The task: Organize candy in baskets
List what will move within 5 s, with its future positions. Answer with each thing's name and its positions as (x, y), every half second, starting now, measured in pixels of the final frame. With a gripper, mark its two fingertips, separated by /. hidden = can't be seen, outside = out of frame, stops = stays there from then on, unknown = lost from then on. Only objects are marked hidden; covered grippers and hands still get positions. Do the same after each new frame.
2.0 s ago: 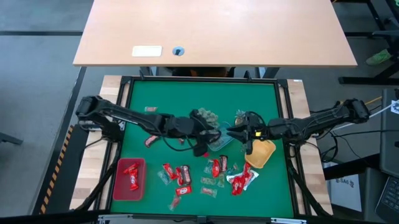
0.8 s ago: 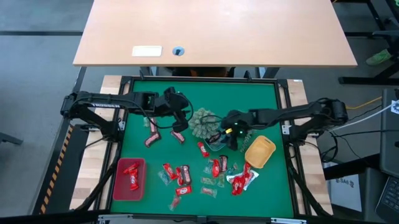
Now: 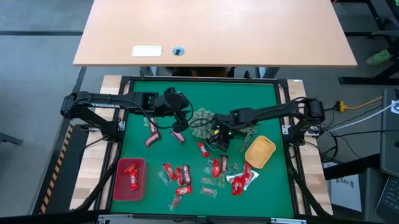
robot's left gripper: (189, 106)/(191, 111) (189, 106)/(191, 111) (189, 106)/(191, 111) (189, 106)/(191, 111) (189, 106)/(191, 111) (189, 106)/(191, 111) (189, 106)/(191, 111) (189, 106)/(191, 111) (189, 107)/(191, 112) (184, 115)/(185, 120) (178, 123)/(180, 130)
robot's right gripper: (219, 145)/(222, 139) (218, 143)/(222, 137) (219, 144)/(223, 137) (218, 144)/(221, 138) (220, 141)/(220, 140) (220, 140)/(220, 140) (225, 141)/(225, 141) (243, 142)/(243, 142) (259, 151)/(259, 150) (258, 150)/(258, 145) (257, 151)/(258, 144)

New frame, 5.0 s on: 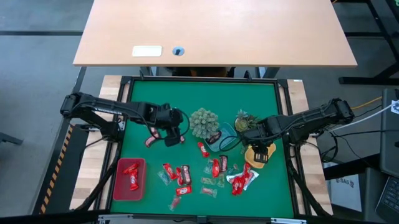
brown chocolate bar: (178, 137) (178, 137) hidden hidden hidden hidden (216, 133) (222, 133) (225, 140) stops
robot's left gripper: (178, 123)/(180, 130) (182, 130)/(181, 139) (182, 134)/(179, 141) (182, 135)/(180, 141) (187, 137)/(186, 141) (201, 146)/(200, 150) (220, 135)/(220, 140) (220, 128)/(222, 134) (220, 126)/(222, 134) (218, 128)/(219, 137) (209, 130)/(209, 139)
robot's right gripper: (257, 151)/(258, 144) (257, 151)/(258, 144) (257, 151)/(258, 144) (257, 151)/(258, 144) (257, 151)/(257, 144) (254, 151)/(255, 145) (254, 151)/(255, 145) (254, 151)/(255, 145) (254, 151)/(254, 145) (238, 156)/(235, 149) (232, 161)/(228, 156)

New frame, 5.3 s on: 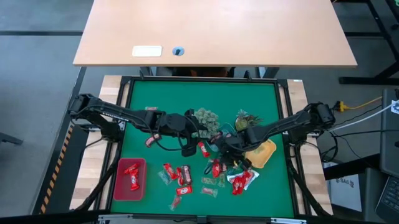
robot's left gripper: (208, 130)/(208, 139) (208, 130)/(208, 139) (208, 130)/(208, 139) (208, 130)/(208, 139) (207, 130)/(208, 139) (193, 132)/(194, 141) (185, 148)/(185, 156) (182, 156)/(181, 165) (181, 167)/(179, 176) (176, 171)/(173, 179) (174, 169)/(171, 177)
robot's right gripper: (227, 163)/(222, 158) (228, 165)/(222, 161) (227, 165)/(222, 161) (226, 165)/(224, 163) (228, 162)/(225, 160) (224, 141)/(222, 138) stops

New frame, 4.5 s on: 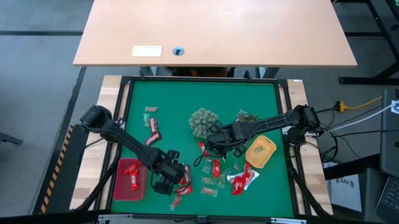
robot's left gripper: (176, 171)/(173, 179) (174, 169)/(171, 177) (173, 170)/(171, 176) (174, 171)/(172, 176) (174, 170)/(173, 175) (177, 169)/(176, 174) (177, 171)/(176, 175) (176, 175)/(175, 177) (169, 175)/(168, 177) (143, 174)/(143, 176) (133, 174)/(134, 177)

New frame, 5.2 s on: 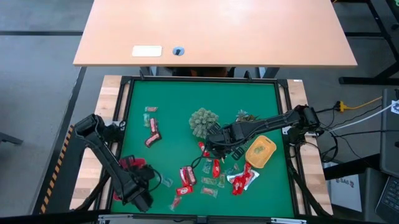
red candy bar: (216, 168) (216, 168) (216, 168) hidden hidden hidden hidden hidden hidden hidden (214, 140)
robot's left gripper: (133, 172)/(135, 178) (159, 163)/(162, 168) (174, 156)/(175, 162) (175, 153)/(176, 159) (177, 154)/(178, 160) (178, 155)/(179, 160) (178, 155)/(179, 161) (180, 156)/(181, 161) (189, 154)/(191, 161) (188, 154)/(190, 161) (202, 147)/(205, 153)
robot's right gripper: (223, 145)/(218, 140) (226, 157)/(220, 151) (221, 166)/(214, 162) (219, 167)/(213, 163) (218, 166)/(212, 163) (221, 167)/(214, 164) (219, 166)/(218, 166) (221, 164)/(221, 164) (219, 148)/(219, 148) (236, 139)/(236, 139) (221, 138)/(221, 138)

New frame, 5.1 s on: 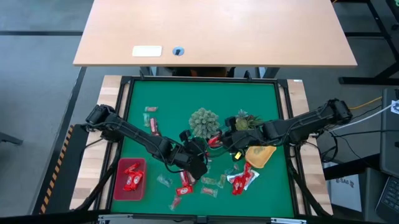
red candy bar: (214, 140) (213, 141) (213, 141) (211, 142) (202, 154) hidden hidden hidden hidden hidden hidden
robot's left gripper: (204, 146)/(207, 152) (208, 145)/(210, 151) (209, 148)/(209, 148) (209, 149)/(209, 149) (200, 165)/(200, 165) (151, 174)/(151, 174) (132, 178)/(132, 178) (131, 174)/(134, 178) (158, 167)/(162, 172) (172, 167)/(177, 169) (178, 171)/(183, 172)
robot's right gripper: (218, 138)/(218, 138) (215, 139)/(215, 139) (215, 139)/(215, 139) (215, 140)/(215, 137) (216, 143)/(214, 135) (216, 146)/(214, 138) stops

